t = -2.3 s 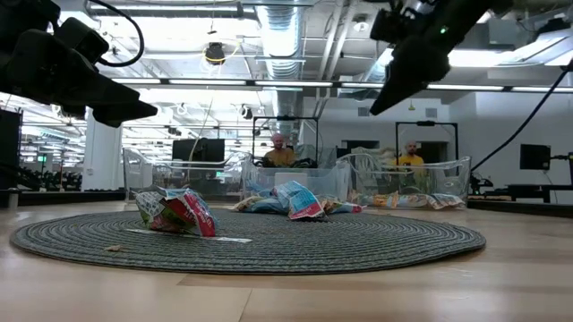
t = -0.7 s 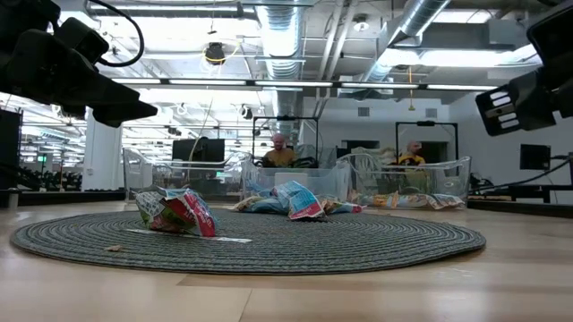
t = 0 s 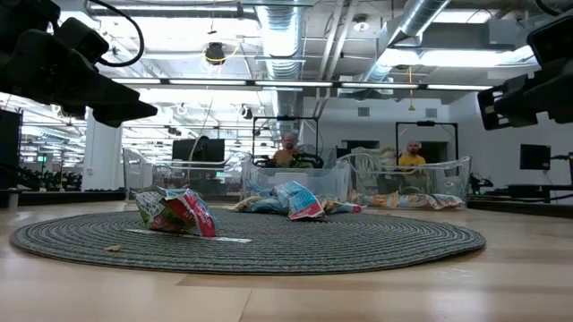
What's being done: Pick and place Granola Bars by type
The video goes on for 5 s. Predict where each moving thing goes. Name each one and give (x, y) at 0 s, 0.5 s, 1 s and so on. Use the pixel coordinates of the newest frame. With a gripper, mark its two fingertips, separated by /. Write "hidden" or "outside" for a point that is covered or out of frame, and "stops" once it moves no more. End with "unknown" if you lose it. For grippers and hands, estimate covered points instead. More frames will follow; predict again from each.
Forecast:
red and green granola bar: (176, 212) (176, 212) (176, 212) (176, 212) (176, 212) (176, 212) (176, 212) (176, 212) (176, 212) (180, 211) (193, 195)
robot's left gripper: (156, 113)/(139, 101) (156, 114)/(139, 101) (156, 114)/(139, 101) (157, 112)/(146, 87) (143, 128)/(123, 112) (148, 103)/(111, 96) (160, 131)/(106, 144) (189, 180)/(139, 199) (186, 203)/(137, 222) (168, 211)/(145, 219) (167, 211)/(152, 216)
robot's right gripper: (521, 100)/(497, 107) (489, 107)/(471, 112) (483, 108)/(467, 116) stops

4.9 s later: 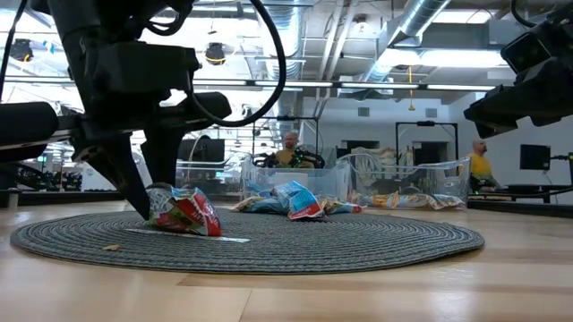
red and green granola bar: (183, 211) (236, 132) (282, 14) (295, 25) (296, 54) (262, 85) (221, 95) (191, 114) (176, 139) (173, 167) (163, 190)
robot's left gripper: (166, 211)/(150, 217) (211, 163)/(197, 168) (287, 26)/(283, 27) (285, 22)/(284, 23) (283, 77)/(285, 79) (247, 97)/(250, 99) (206, 104)/(210, 105) (178, 123)/(182, 124) (154, 143)/(159, 144) (157, 168)/(161, 169) (149, 168)/(155, 170)

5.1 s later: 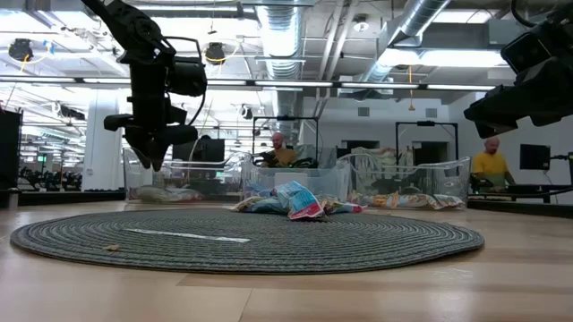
robot's left gripper: (149, 168)/(156, 171) (160, 166)/(170, 169) (209, 127)/(215, 128) (235, 74)/(228, 69) (218, 53)/(204, 36) (257, 131)/(267, 116) (296, 158)/(313, 147) (281, 178)/(305, 168) (275, 207)/(302, 199) (277, 211)/(300, 204) (293, 205)/(303, 202)

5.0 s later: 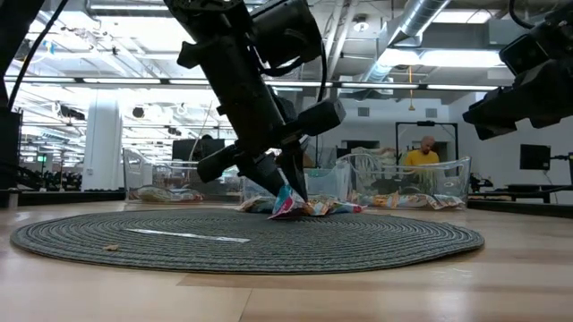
blue and pink granola bar: (290, 202) (323, 177) (339, 154) (290, 135) (240, 117) (196, 104) (172, 117) (175, 128) (183, 137) (182, 145) (180, 154)
robot's left gripper: (293, 205)/(303, 202) (341, 176)/(346, 173) (364, 151)/(368, 148) (358, 145)/(362, 143) (270, 102)/(273, 101) (200, 109)/(202, 109) (175, 118)/(177, 119) (182, 132)/(182, 134) (187, 137)/(186, 139) (186, 143)/(185, 144) (184, 162)/(183, 163)

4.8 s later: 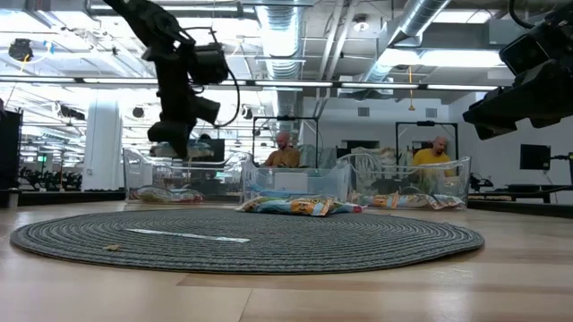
blue and pink granola bar: (181, 150) (177, 160) (174, 170) (173, 182) (175, 189) stops
robot's left gripper: (185, 155)/(184, 157) (177, 164)/(175, 166) (175, 178)/(173, 180) (177, 177)/(174, 181) (185, 164)/(181, 169) (214, 126)/(211, 130) (227, 99)/(217, 101) (238, 115)/(227, 118) (275, 149)/(265, 154) (288, 183)/(279, 188) (287, 197)/(272, 206)

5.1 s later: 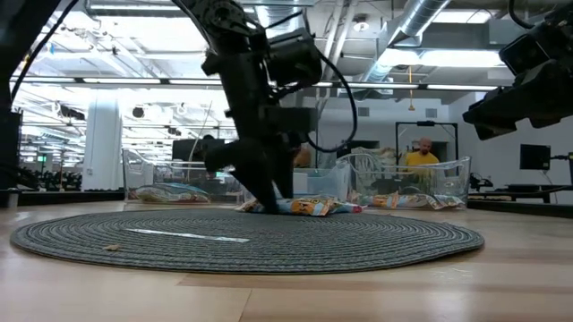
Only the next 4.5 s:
blue and orange granola bar: (286, 206) (290, 206) (292, 199) (302, 147) (354, 63) (376, 21) (378, 10) (378, 8) (376, 12) (373, 20)
robot's left gripper: (287, 201)/(271, 211) (285, 210)/(273, 217) (279, 213)/(275, 216) (297, 155)/(295, 156) (354, 74)/(354, 72) (382, 17)/(384, 13) (384, 10)/(386, 6) outside (384, 11)/(386, 6) (381, 19)/(383, 15)
robot's right gripper: (482, 110)/(466, 118) (482, 113)/(467, 120) (482, 113)/(467, 120) (482, 113)/(467, 120) (482, 113)/(467, 120) (480, 107)/(467, 119) (462, 38)/(449, 52) (436, 9)/(420, 30) outside/(385, 9) outside/(366, 8)

